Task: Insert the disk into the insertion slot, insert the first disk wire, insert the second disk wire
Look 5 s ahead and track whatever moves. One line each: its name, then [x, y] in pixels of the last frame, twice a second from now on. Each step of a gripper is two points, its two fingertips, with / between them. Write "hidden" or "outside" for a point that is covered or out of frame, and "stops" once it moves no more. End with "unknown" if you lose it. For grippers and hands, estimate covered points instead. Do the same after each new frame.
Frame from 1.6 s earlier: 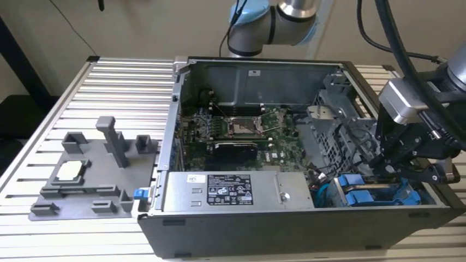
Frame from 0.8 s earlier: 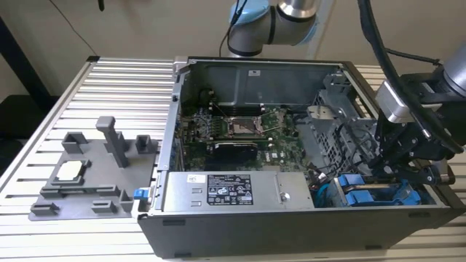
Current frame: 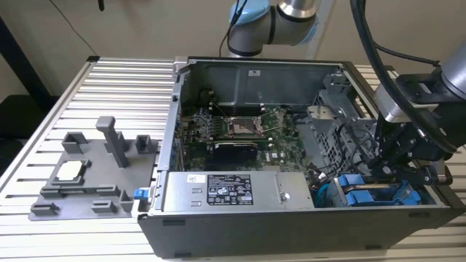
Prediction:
gripper: [373, 170]/[374, 173] [372, 171]/[374, 174] [372, 172]/[373, 175] [371, 172]/[373, 176] [371, 173]/[372, 177] [370, 173]/[372, 177] [370, 171]/[373, 179] [370, 171]/[373, 178] [371, 168]/[374, 176] [373, 165]/[376, 173] [376, 160]/[379, 168]

